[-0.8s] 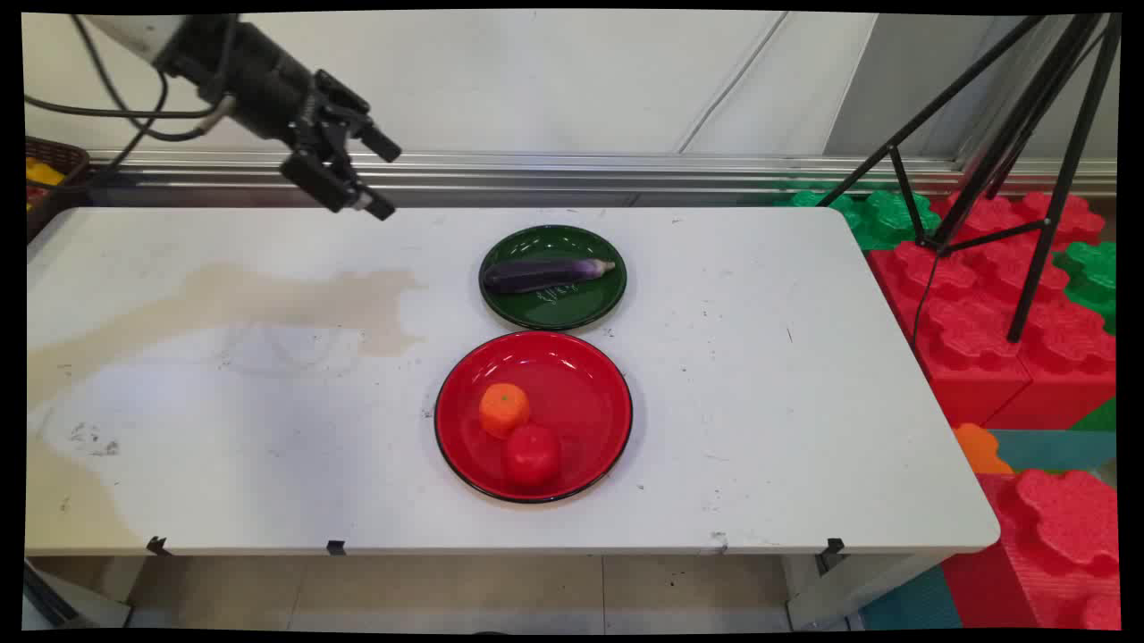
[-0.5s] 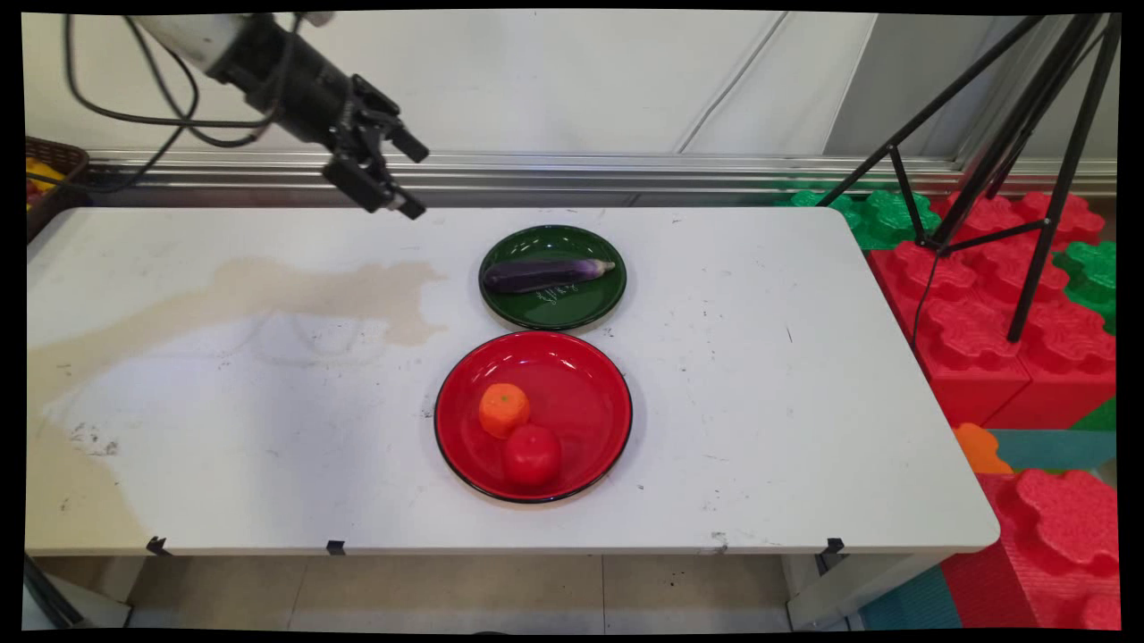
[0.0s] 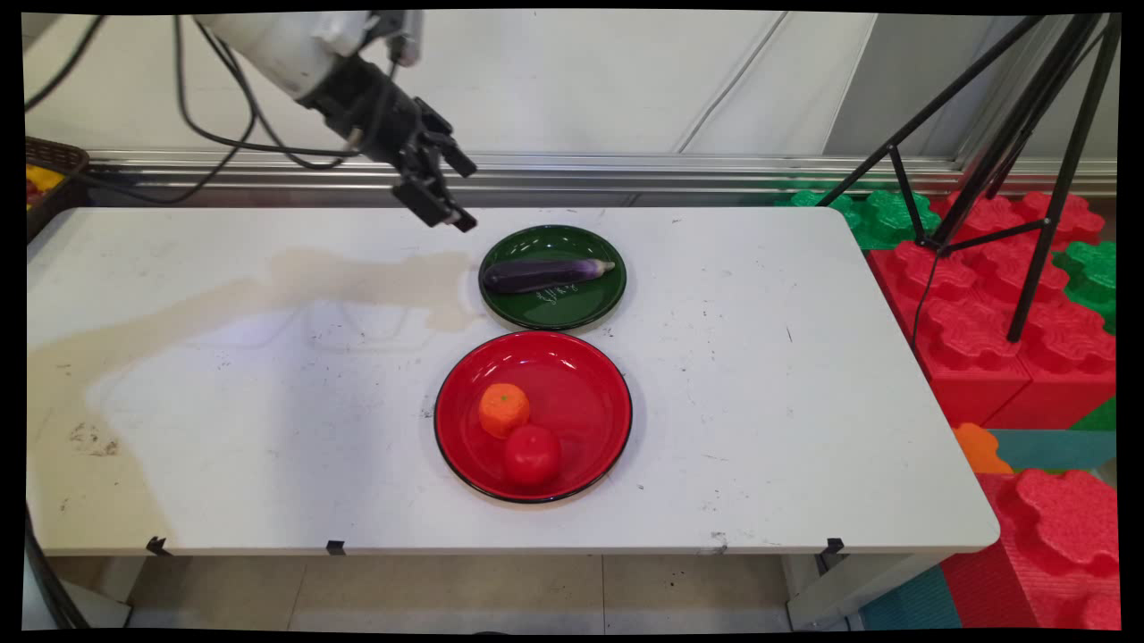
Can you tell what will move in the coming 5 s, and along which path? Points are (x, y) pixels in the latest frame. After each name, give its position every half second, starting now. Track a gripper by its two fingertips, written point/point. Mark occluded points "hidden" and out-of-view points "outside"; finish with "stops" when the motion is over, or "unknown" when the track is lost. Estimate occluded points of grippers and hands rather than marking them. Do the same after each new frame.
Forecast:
purple eggplant: (545, 273) (545, 273) (545, 273) (545, 273) (545, 273) (545, 273) (545, 268) (545, 262) (544, 254) (535, 232) (508, 217)
black robot gripper: (470, 227)/(472, 171) (498, 243)/(497, 192) (513, 259)/(511, 209) (514, 274)/(516, 226) (511, 285)/(517, 238) (510, 292)/(517, 246) (511, 285)/(517, 246) (513, 277)/(518, 245) (514, 267)/(518, 242) (506, 247)/(508, 222) (477, 231)/(480, 205)

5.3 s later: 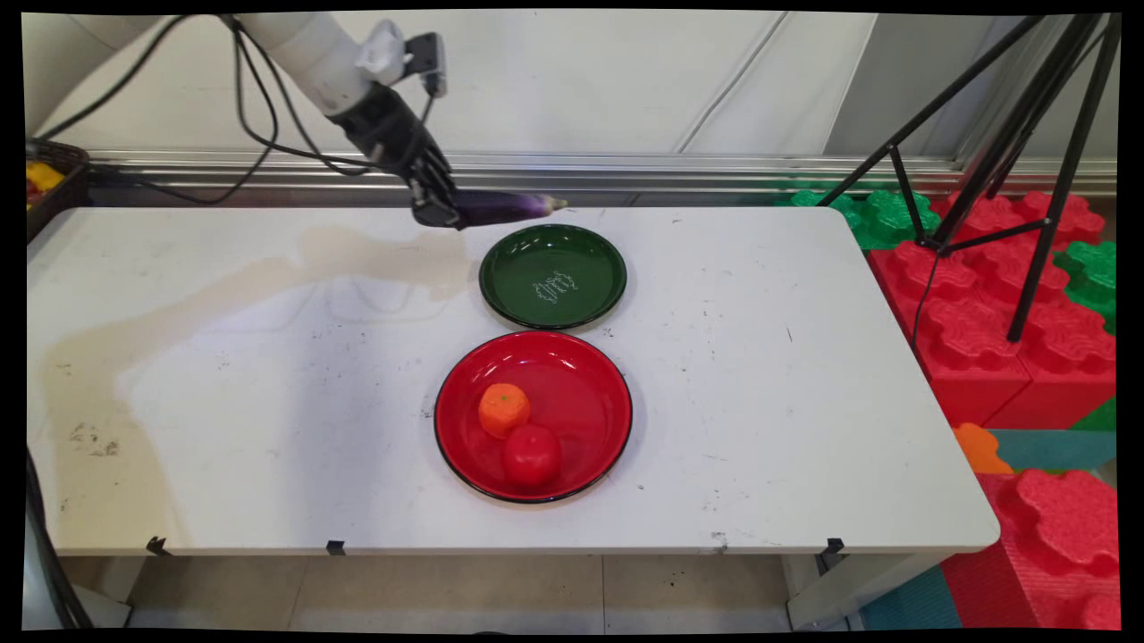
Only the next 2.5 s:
purple eggplant: (486, 209) (434, 204) (382, 221) (350, 244) (354, 272) (361, 288)
black robot gripper: (450, 223)/(456, 197) (399, 222)/(402, 190) (346, 234)/(356, 203) (315, 254)/(328, 225) (320, 282)/(332, 253) (327, 298)/(338, 270)

